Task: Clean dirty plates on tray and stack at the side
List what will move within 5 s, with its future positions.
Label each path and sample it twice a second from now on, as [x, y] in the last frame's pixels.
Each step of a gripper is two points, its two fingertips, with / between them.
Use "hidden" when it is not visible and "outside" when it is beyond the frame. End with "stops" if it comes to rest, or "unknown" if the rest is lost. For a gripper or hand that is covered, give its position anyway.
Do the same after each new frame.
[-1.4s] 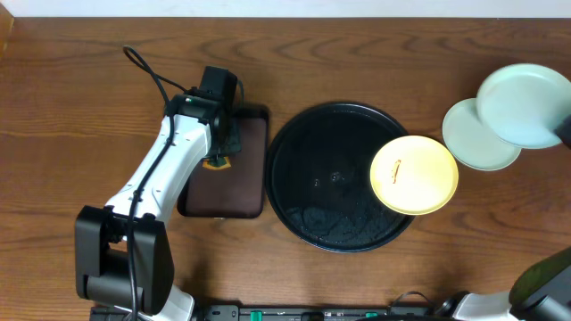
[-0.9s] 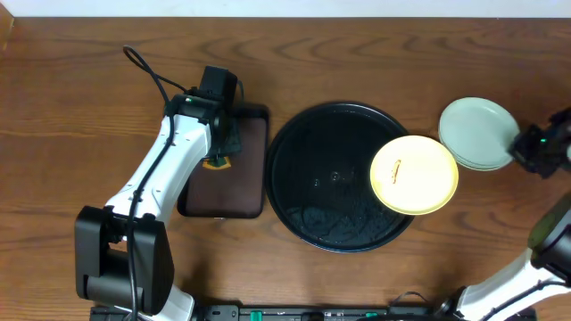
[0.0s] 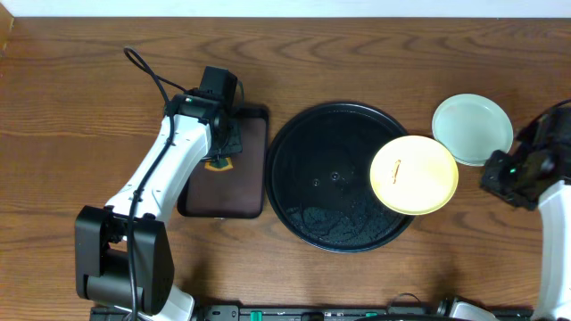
yellow plate: [414, 175] [414, 175] [414, 175] [414, 175] [408, 172] [382, 167] [360, 166] [350, 170] stops
robot's right gripper: [486, 176]/[499, 184] [461, 183]/[468, 187] [453, 184]/[461, 187] [455, 187]/[459, 189] [452, 186]/[452, 186] [421, 169]/[421, 169] [391, 170]/[391, 170] [385, 155]/[398, 156] [383, 156]/[391, 155] [383, 158]/[389, 157] [386, 163]/[386, 163]

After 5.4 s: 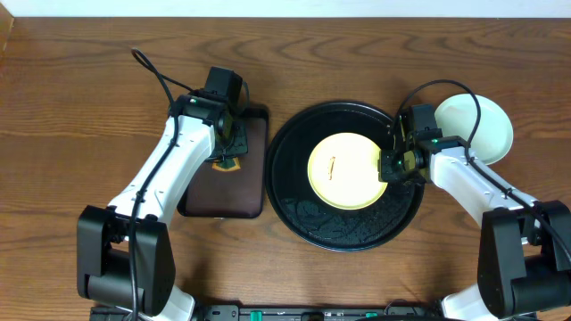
green and orange sponge: [226, 152] [225, 152] [229, 130] [265, 139] [300, 148] [322, 155] [326, 160] [329, 164] [336, 171] [347, 182] [332, 163]
robot's left gripper: [225, 147]/[226, 147] [225, 147]/[226, 147] [233, 125]/[235, 125] [305, 140]/[306, 141] [321, 143]/[323, 143] [324, 145]/[326, 146] [325, 162]/[328, 163] [326, 161]/[328, 162] [330, 161]/[331, 162] [352, 183]/[353, 184] [349, 168]/[350, 168]
robot's right gripper: [387, 171]/[387, 171] [387, 164]/[396, 165] [387, 159]/[396, 160] [387, 161]/[393, 161] [387, 164]/[389, 164] stops

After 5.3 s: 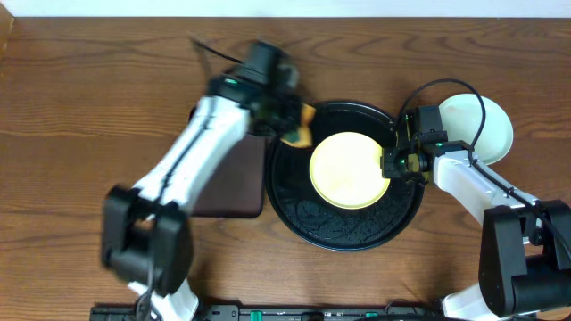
yellow plate: [350, 170] [350, 170] [350, 170] [357, 152] [364, 128] [354, 132] [344, 136] [349, 139] [422, 103] [485, 119] [473, 128]
green and orange sponge: [299, 126] [234, 146] [232, 153] stops
robot's left gripper: [296, 121]/[297, 121] [232, 143]/[234, 142] [231, 150]/[233, 149] [231, 150]/[232, 149] [230, 149]/[232, 149] [225, 148]/[227, 148] [225, 148]/[227, 148] [225, 147]/[227, 147] [227, 149]/[229, 149] stops
robot's right gripper: [387, 164]/[389, 164] [385, 164]/[391, 164] [386, 162]/[389, 162] [392, 157]/[392, 157] [403, 113]/[403, 113] [373, 120]/[373, 120] [358, 129]/[358, 129] [374, 123]/[374, 123] [468, 102]/[468, 102] [530, 130]/[530, 130] [502, 135]/[518, 147]

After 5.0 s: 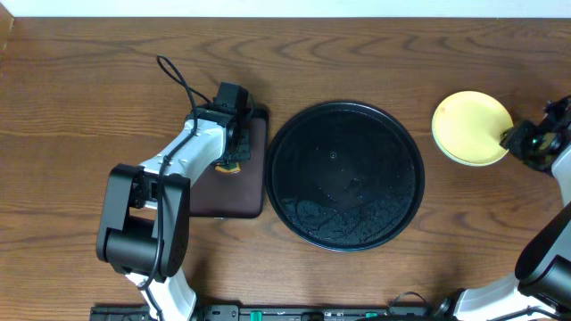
robot's left gripper: [225, 151]/[231, 151] [219, 152]/[236, 151] [208, 140]/[242, 139] [204, 128]/[240, 126] stops
robot's right gripper: [502, 135]/[518, 147] [451, 121]/[474, 130] [421, 128]/[458, 138] [421, 128]/[458, 138] [423, 126]/[461, 135] [465, 85]/[539, 66] [429, 164]/[493, 150] [421, 177]/[478, 167] [407, 188]/[458, 178] [426, 181]/[478, 180] [431, 181]/[483, 183]

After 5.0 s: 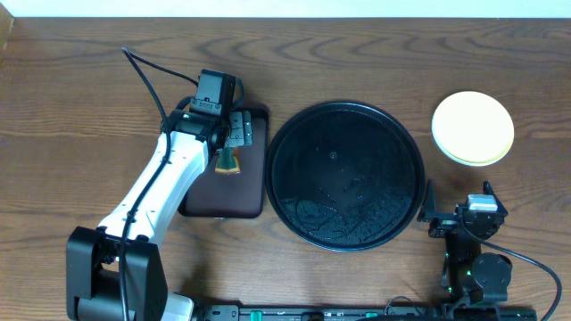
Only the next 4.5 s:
robot's left gripper: [204, 128]/[241, 126] [204, 128]/[241, 126] [193, 121]/[233, 118] [103, 151]/[154, 136] [95, 187]/[140, 173] [123, 175]/[162, 166] [151, 187]/[186, 177] [156, 183]/[197, 181] stops

